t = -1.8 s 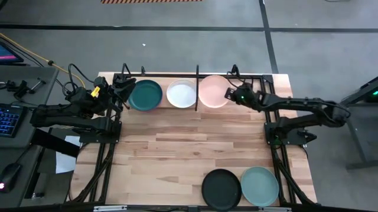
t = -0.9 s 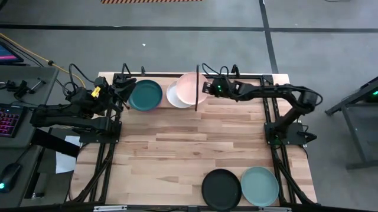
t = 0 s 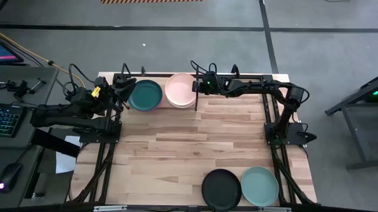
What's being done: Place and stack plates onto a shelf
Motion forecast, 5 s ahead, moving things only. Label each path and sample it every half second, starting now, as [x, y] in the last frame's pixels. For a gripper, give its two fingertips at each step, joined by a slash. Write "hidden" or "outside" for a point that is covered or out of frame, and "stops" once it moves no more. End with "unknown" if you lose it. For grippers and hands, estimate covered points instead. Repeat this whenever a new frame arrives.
robot's left gripper: [136, 79]/[136, 83] [136, 79]/[136, 83] [136, 79]/[136, 83] [140, 82]/[140, 86] [148, 90]/[148, 95] [150, 94]/[149, 99] [151, 100]/[150, 105] [152, 95]/[151, 98] [153, 94]/[153, 97] [156, 96]/[157, 98] [157, 96]/[157, 99]
robot's right gripper: [197, 88]/[197, 88] [195, 88]/[199, 88] [215, 96]/[219, 94] [226, 106]/[230, 103] [215, 98]/[216, 95] [215, 94]/[216, 92] [215, 94]/[216, 92] [214, 116]/[215, 114] [227, 152]/[228, 148] [230, 171]/[233, 168] [227, 176]/[230, 174]

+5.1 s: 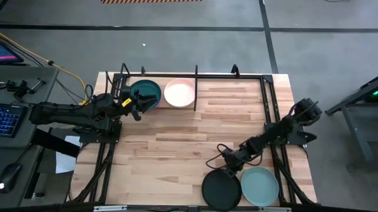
black plate: [221, 189] [198, 165] [175, 127] [153, 95] [142, 89] [143, 92] stops
robot's left gripper: [157, 96]/[157, 99] [148, 92]/[147, 95] [143, 89]/[142, 91] [129, 80]/[126, 83] [130, 80]/[127, 84] [130, 80]/[127, 84] [130, 80]/[127, 84] [133, 82]/[130, 86] [134, 83]/[132, 87] [136, 84]/[134, 88] [137, 85]/[135, 88]
robot's right gripper: [228, 175]/[229, 174] [212, 157]/[212, 157] [193, 122]/[193, 122] [170, 88]/[170, 88] [159, 90]/[159, 90] [159, 93]/[159, 93] [155, 94]/[160, 94] [163, 93]/[168, 91] [181, 105]/[184, 98] [200, 119]/[203, 111] [221, 134]/[225, 129]

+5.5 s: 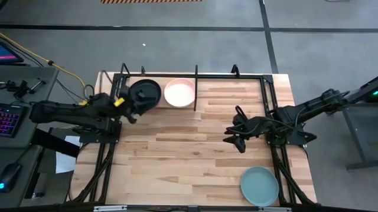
light blue plate: [260, 186] [260, 186] [260, 186] [260, 186] [260, 186] [260, 186] [260, 186] [260, 186] [234, 164] [207, 142] [209, 110]
robot's left gripper: [155, 97]/[154, 101] [167, 105]/[167, 109] [167, 105]/[167, 109] [167, 105]/[167, 109] [167, 105]/[167, 109] [167, 105]/[167, 109] [167, 103]/[167, 107] [166, 101]/[167, 105] [165, 98]/[165, 102] [153, 88]/[152, 92] [153, 88]/[152, 92]
robot's right gripper: [224, 140]/[225, 134] [224, 140]/[225, 134] [223, 139]/[225, 133] [223, 139]/[225, 133] [224, 142]/[225, 136] [246, 162]/[248, 155] [259, 172]/[259, 165] [259, 171]/[259, 164] [252, 171]/[252, 171] [209, 130]/[209, 130] [236, 104]/[236, 104]

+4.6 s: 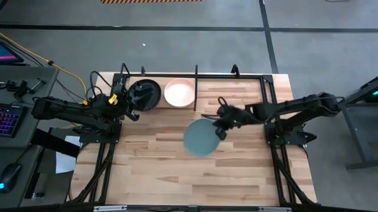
light blue plate: [202, 137] [211, 103] [202, 88] [187, 86] [180, 90] stops
robot's left gripper: [153, 88]/[152, 92] [153, 88]/[152, 92] [153, 88]/[152, 92] [153, 88]/[152, 92] [153, 88]/[152, 92] [154, 89]/[152, 92] [154, 89]/[153, 93] [153, 91]/[151, 95] [150, 105]/[149, 105] [149, 116]/[149, 116] [145, 117]/[145, 117]
robot's right gripper: [212, 125]/[212, 125] [233, 101]/[233, 101] [218, 87]/[218, 87] [200, 85]/[200, 85] [194, 86]/[195, 86] [192, 91]/[197, 90] [212, 98]/[217, 95] [217, 109]/[219, 106] [215, 106]/[217, 103] [216, 106]/[216, 105] [216, 112]/[216, 112]

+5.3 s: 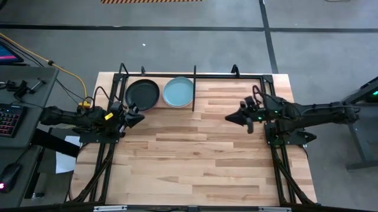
robot's right gripper: [224, 118]/[224, 118] [237, 114]/[237, 114] [240, 119]/[240, 119] [237, 123]/[237, 123] stops

